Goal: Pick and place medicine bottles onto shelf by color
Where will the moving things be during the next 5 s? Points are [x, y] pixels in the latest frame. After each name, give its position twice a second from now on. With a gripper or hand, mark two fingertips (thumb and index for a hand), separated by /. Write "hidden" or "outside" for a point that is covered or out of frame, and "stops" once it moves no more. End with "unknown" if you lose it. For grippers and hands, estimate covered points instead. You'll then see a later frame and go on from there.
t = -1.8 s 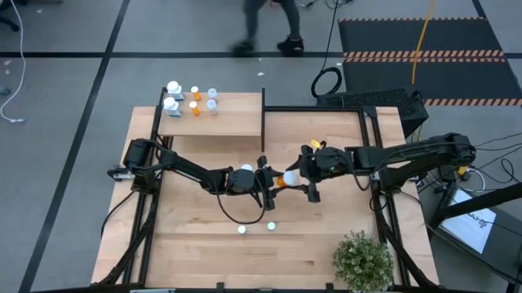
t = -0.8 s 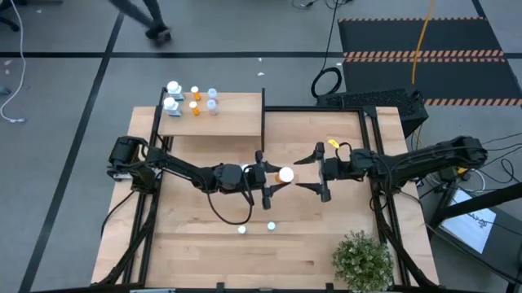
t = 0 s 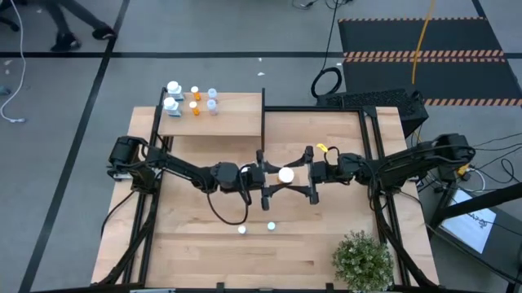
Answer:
robot's left gripper: [290, 171]/[292, 183] [290, 170]/[292, 182] [290, 170]/[292, 182] [290, 171]/[292, 182] [290, 174]/[291, 185] [289, 174]/[291, 186] [282, 173]/[285, 191] [279, 173]/[281, 187] [281, 173]/[283, 185] [283, 170]/[285, 182] [290, 173]/[291, 186]
robot's right gripper: [284, 186]/[283, 167] [285, 187]/[283, 169] [284, 184]/[283, 168] [281, 184]/[280, 167] [276, 186]/[274, 170] [276, 185]/[274, 171] [276, 186]/[274, 173] [276, 185]/[274, 174] [280, 183]/[278, 172] [288, 184]/[285, 166] [291, 187]/[288, 171]

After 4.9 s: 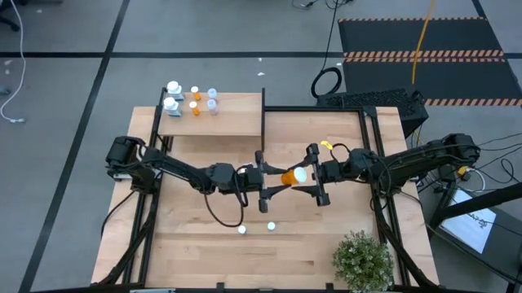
robot's left gripper: [290, 174]/[291, 186] [289, 177]/[290, 191] [277, 172]/[281, 189] [287, 173]/[290, 190] stops

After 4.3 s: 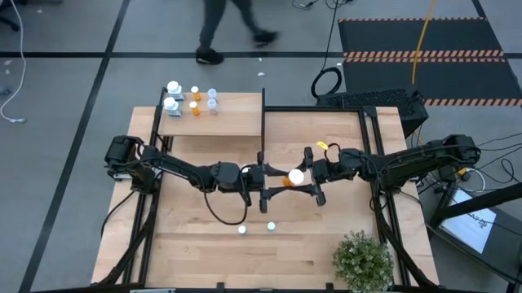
large orange pill bottle with white cap: [293, 178] [293, 179] [293, 179] [293, 179] [292, 176] [292, 169] stops
robot's left gripper: [290, 175]/[291, 187] [290, 176]/[291, 188] [286, 173]/[289, 192] [280, 167]/[284, 186] [286, 161]/[292, 185] [291, 160]/[299, 182] [293, 157]/[303, 177] [292, 155]/[301, 172] [293, 158]/[299, 170] stops
robot's right gripper: [288, 188]/[285, 175] [288, 188]/[285, 177] [288, 188]/[285, 177] [288, 188]/[286, 177] [287, 183]/[286, 173] [286, 177]/[286, 167] [286, 173]/[287, 162] stops

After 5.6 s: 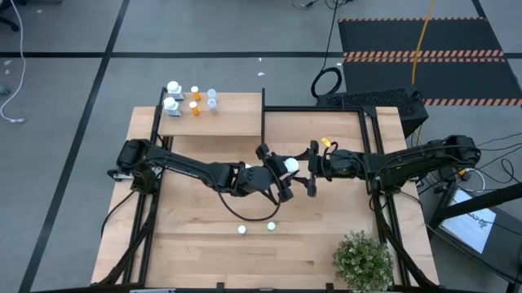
large orange pill bottle with white cap: [291, 166] [290, 164] [289, 165] [289, 166] [288, 168] [288, 169] [288, 172] [291, 178] [291, 168] [288, 159] [285, 152]
robot's left gripper: [292, 157]/[298, 169] [294, 160]/[299, 171] [295, 163]/[300, 175] [293, 163]/[298, 176] [287, 155]/[292, 165] [290, 161]/[294, 169] [291, 163]/[294, 171] [267, 162]/[272, 170] [271, 166]/[275, 174] [272, 148]/[283, 164] [278, 146]/[286, 161]
robot's right gripper: [287, 175]/[289, 159] [287, 176]/[287, 163] [286, 175]/[287, 163] [286, 175]/[287, 163] [286, 177]/[286, 165] [286, 178]/[286, 166] [287, 181]/[286, 169] [288, 188]/[285, 176] [286, 177]/[284, 165] [284, 161]/[284, 149] [278, 159]/[278, 147]

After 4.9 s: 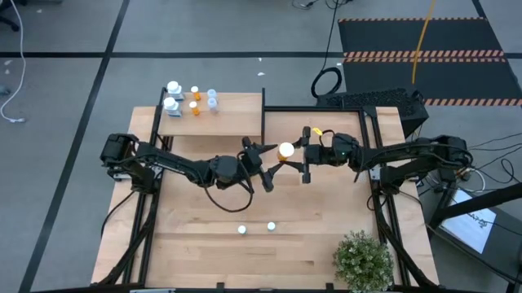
large orange pill bottle with white cap: [285, 151] [281, 152] [281, 152] [281, 152] [281, 151] [278, 147] stops
robot's left gripper: [278, 146]/[286, 162] [280, 146]/[288, 160] [281, 146]/[287, 158] [281, 147]/[287, 158] [281, 147]/[286, 157] [278, 142]/[283, 153] stops
robot's right gripper: [279, 160]/[279, 148] [275, 161]/[275, 150] [275, 160]/[275, 149] [275, 161]/[275, 149] [275, 161]/[275, 150] [278, 162]/[279, 146] [288, 149]/[290, 131] [275, 155]/[275, 135] [274, 152]/[274, 132] stops

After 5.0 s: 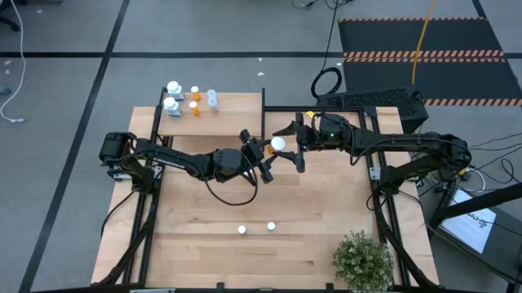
large orange pill bottle with white cap: [277, 146] [276, 146] [276, 146] [276, 142] [273, 136] [258, 118] [240, 101] [243, 90] [243, 91] [238, 93] [235, 95]
human hand: outside outside outside outside outside outside outside [251, 286]/[249, 275] [251, 284]/[249, 272] [245, 281]/[246, 268] [242, 280]/[244, 268]
robot's left gripper: [276, 141]/[281, 152] [275, 140]/[281, 151] [275, 140]/[281, 151] [271, 140]/[281, 157] [248, 137]/[260, 156] [233, 149]/[239, 160] [229, 160]/[234, 170] [221, 165]/[226, 175] [212, 169]/[217, 180] [211, 158]/[217, 168] [211, 149]/[218, 159]
robot's right gripper: [272, 152]/[273, 135] [273, 150]/[273, 137] [272, 151]/[273, 137] [273, 147]/[274, 134] [272, 139]/[273, 126] [254, 121]/[257, 108] [234, 104]/[237, 92] [239, 93]/[243, 82] [239, 92]/[243, 81] [232, 94]/[236, 83] [230, 98]/[234, 89]

